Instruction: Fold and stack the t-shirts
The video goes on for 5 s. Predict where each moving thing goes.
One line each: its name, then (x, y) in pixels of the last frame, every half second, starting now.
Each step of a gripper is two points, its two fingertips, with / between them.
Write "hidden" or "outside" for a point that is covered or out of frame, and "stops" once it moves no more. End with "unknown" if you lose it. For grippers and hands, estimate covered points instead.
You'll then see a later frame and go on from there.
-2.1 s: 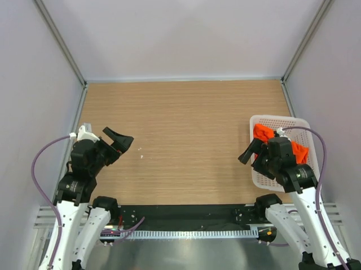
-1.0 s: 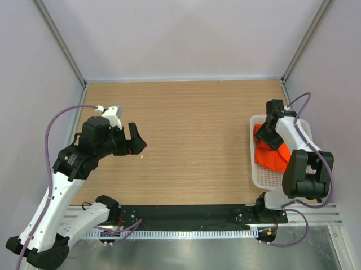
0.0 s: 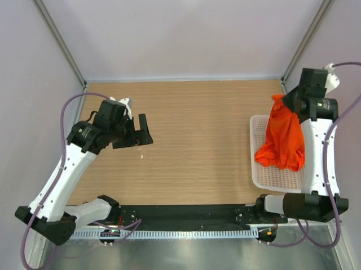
orange t-shirt: (283, 138) (236, 116) (174, 161) (172, 170) (172, 170) (172, 170) (172, 170) (174, 167) (162, 146) (139, 112) (143, 99)
robot's left gripper: (132, 144)/(152, 141) (124, 147)/(144, 140) (105, 154)/(122, 142) (131, 170)/(147, 156) (148, 178)/(157, 168) (151, 180)/(160, 171) (152, 182)/(157, 178) (151, 171)/(151, 171) (132, 131)/(132, 131) (52, 117)/(52, 117) (73, 116)/(74, 115)
robot's right gripper: (286, 101)/(286, 101) (217, 61)/(218, 61) (166, 135)/(172, 136) (181, 182)/(193, 178) (173, 188)/(178, 187) (170, 181)/(178, 181) (169, 179)/(174, 179) (176, 177)/(176, 177) (175, 123)/(175, 123) (133, 69)/(133, 69) (134, 60)/(134, 60)

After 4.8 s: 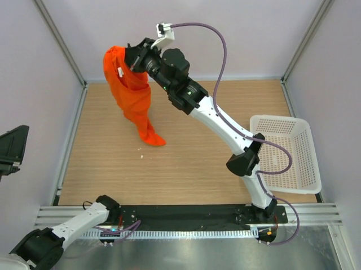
orange t-shirt: (130, 92) (159, 109) (196, 111) (196, 111) (196, 111) (196, 111) (196, 111) (196, 111) (196, 111) (189, 123) (187, 145)
robot's left gripper: (30, 121)/(30, 121) (104, 120)/(117, 114) (137, 125)/(153, 120) (145, 139)/(160, 134) (137, 138)/(152, 132) (125, 138)/(141, 132) (121, 143)/(136, 136) (120, 147)/(135, 140) (118, 147)/(134, 139) (114, 147)/(130, 140) (135, 153)/(152, 145)
robot's right gripper: (119, 50)/(119, 50) (176, 74)/(176, 74) (219, 77)/(228, 81) (180, 115)/(190, 114) (184, 126)/(191, 124) (179, 125)/(179, 125) (167, 117)/(180, 115) (169, 119)/(175, 118) (172, 119)/(175, 118) (182, 119)/(182, 119) (211, 125)/(211, 125)

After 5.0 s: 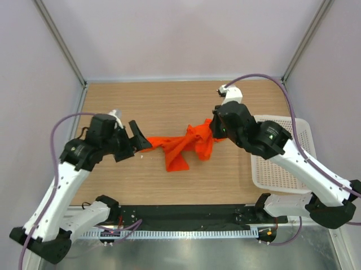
orange t-shirt: (186, 145) (207, 152) (212, 152) (214, 150) (213, 149) (187, 137) (131, 129) (125, 129) (131, 140) (133, 143) (133, 135)
robot's left gripper: (135, 154)/(152, 145) (165, 171)/(184, 170) (184, 182)/(198, 186) (189, 177)/(197, 179) (186, 168)/(187, 168) (141, 124)/(141, 124) (120, 71)/(120, 71) (123, 108)/(123, 108) (114, 109)/(114, 109) (114, 116)/(114, 116) (110, 112)/(110, 112)
robot's right gripper: (211, 125)/(211, 125) (237, 139)/(237, 139) (237, 140)/(237, 140) (243, 143)/(243, 143) (242, 140)/(242, 140) (239, 91)/(239, 91) (215, 58)/(215, 58) (182, 110)/(188, 110) (144, 132)/(152, 136) (140, 139)/(144, 142) (151, 107)/(151, 107)

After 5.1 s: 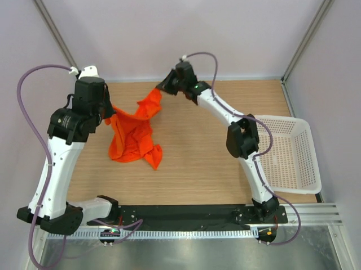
orange t-shirt: (133, 132) (160, 123) (178, 143) (183, 151) stops
robot's left gripper: (107, 106)/(107, 106) (123, 114)/(123, 114) (146, 174)/(147, 174) (148, 169)/(161, 166) (140, 190)/(143, 188) (141, 189)/(146, 186) (143, 188)/(146, 186) (144, 184)/(144, 184) stops
robot's right gripper: (156, 88)/(156, 88) (202, 77)/(202, 77) (232, 151)/(232, 151) (240, 150)/(245, 151) (237, 143)/(242, 144) (238, 145)/(244, 145) (238, 145)/(243, 146) (227, 147)/(234, 148) (224, 148)/(231, 150) (223, 145)/(229, 146) (224, 144)/(227, 145)

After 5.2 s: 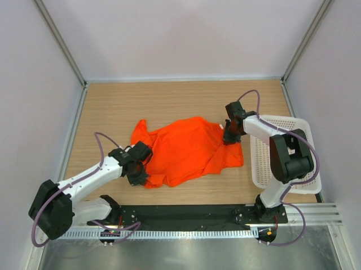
orange t-shirt: (184, 151) (186, 137) (185, 112) (177, 88) (155, 56) (152, 48) (153, 70) (144, 48) (153, 71) (168, 116) (170, 143)
robot's left gripper: (143, 183)/(143, 183) (135, 158)/(135, 158) (107, 106)/(107, 106) (89, 45)/(89, 45) (59, 13)/(60, 13) (50, 25)/(50, 25) (34, 7)/(34, 7) (49, 0)/(49, 0) (75, 39)/(75, 39) (104, 135)/(104, 135) (103, 172)/(103, 172)
robot's right gripper: (225, 144)/(225, 144) (243, 92)/(243, 92) (255, 62)/(255, 62) outside outside outside outside outside (253, 9)/(253, 9) (230, 120)/(230, 120) (230, 180)/(230, 180)

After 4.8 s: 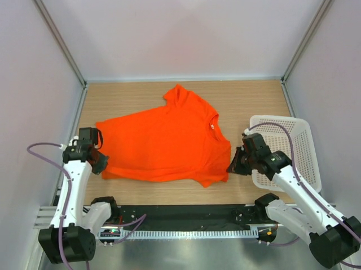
orange t-shirt: (170, 142) (169, 145) (169, 142) (169, 122) (169, 137) (183, 166) (181, 154) (180, 148) (180, 151) (180, 154) (180, 154)
robot's left gripper: (103, 168)/(103, 168) (104, 183)/(104, 183) (101, 170)/(101, 170) (81, 118)/(81, 118) (13, 125)/(13, 125) (81, 98)/(81, 98) (118, 113)/(118, 113) (122, 102)/(122, 102) (122, 114)/(122, 114) (119, 124)/(119, 124) (118, 129)/(118, 129)
robot's right gripper: (228, 170)/(228, 170) (230, 182)/(230, 182) (232, 167)/(232, 167) (242, 90)/(242, 90) (323, 77)/(323, 77) (247, 62)/(247, 62) (233, 91)/(233, 91) (227, 84)/(227, 84) (234, 109)/(234, 109) (234, 132)/(234, 132) (233, 135)/(233, 135)

